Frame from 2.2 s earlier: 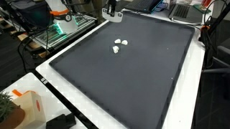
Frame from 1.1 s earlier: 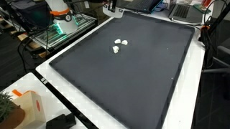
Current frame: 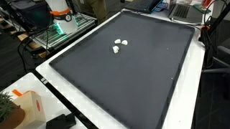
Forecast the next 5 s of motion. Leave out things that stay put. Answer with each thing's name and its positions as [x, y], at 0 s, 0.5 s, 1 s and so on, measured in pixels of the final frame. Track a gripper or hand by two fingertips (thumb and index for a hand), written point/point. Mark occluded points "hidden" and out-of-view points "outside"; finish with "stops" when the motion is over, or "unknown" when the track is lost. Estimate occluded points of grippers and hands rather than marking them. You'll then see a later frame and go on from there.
gripper: [122, 3]/outside [105, 30]/[112, 18] [100, 27]/[110, 18] [101, 28]/[112, 20] [99, 30]/[111, 22] [102, 29]/[112, 21] [106, 29]/[114, 22] [112, 35]/[120, 28] [109, 41]/[117, 34] [114, 42]/[120, 34] [122, 42]/[125, 33]

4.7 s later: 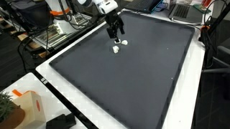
gripper: [118, 42]/[123, 34] [120, 42]/[122, 33] [117, 42]/[118, 32] [119, 37]/[121, 27] [123, 40]/[127, 31] [124, 31]/[128, 24] [125, 30]/[129, 23] [127, 28]/[132, 21] [126, 27]/[133, 20] [127, 24]/[133, 18] [128, 24]/[133, 18]

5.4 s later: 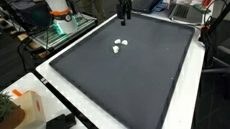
gripper: [124, 25]/[129, 20] [125, 26]/[129, 19] [125, 25]/[130, 18] [127, 26]/[133, 19] [126, 27]/[132, 20] [126, 34]/[133, 26] [128, 39]/[135, 31] [130, 43]/[138, 35] [131, 46]/[139, 38] [132, 43]/[140, 34] [136, 39]/[144, 28]

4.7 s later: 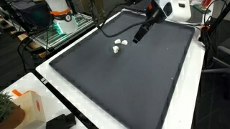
white plastic scraper: hidden hidden hidden hidden hidden hidden hidden hidden [107, 1] [114, 0] hidden
human hand: outside outside outside outside outside outside outside outside [111, 2]/[108, 7] [117, 2]/[113, 5] [113, 1]/[110, 4]
gripper: [134, 42]/[142, 32] [135, 36]/[143, 25] [134, 36]/[142, 24] [124, 34]/[134, 24] [110, 23]/[117, 11] [107, 21]/[114, 9] [96, 17]/[100, 5] [91, 11]/outside [98, 2]/outside outside outside

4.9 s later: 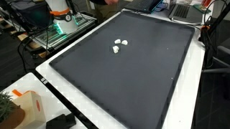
white plastic scraper: hidden hidden hidden [110, 2] [115, 2] [116, 7] [116, 16] [114, 26] [112, 35] [112, 39] [113, 40]
human hand: [116, 1]/[111, 4] [104, 2]/[107, 4] outside outside outside outside outside outside outside outside outside
gripper: outside outside outside outside [114, 0]/outside [116, 6]/[117, 5] [113, 25]/[113, 25] [113, 27]/[113, 27] [111, 37]/[111, 36] [112, 40]/[112, 39] [113, 42]/[114, 41]

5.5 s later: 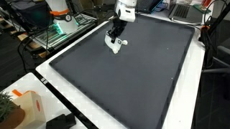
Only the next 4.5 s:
white plastic scraper: [113, 41] [114, 42] [117, 43] [119, 44] [119, 47] [118, 46] [113, 33] [109, 23] [110, 19] [109, 6]
white garlic clove: [115, 51] [115, 51] [116, 51] [117, 52] [97, 61] [70, 72] stops
gripper: [113, 43]/[113, 43] [113, 43]/[113, 43] [116, 44]/[116, 44] [119, 46]/[119, 46] [118, 49]/[119, 49] [118, 49]/[118, 49] [113, 32]/[114, 32] [109, 24]/[109, 24] [112, 20]/[112, 20] [109, 5]/[109, 5]

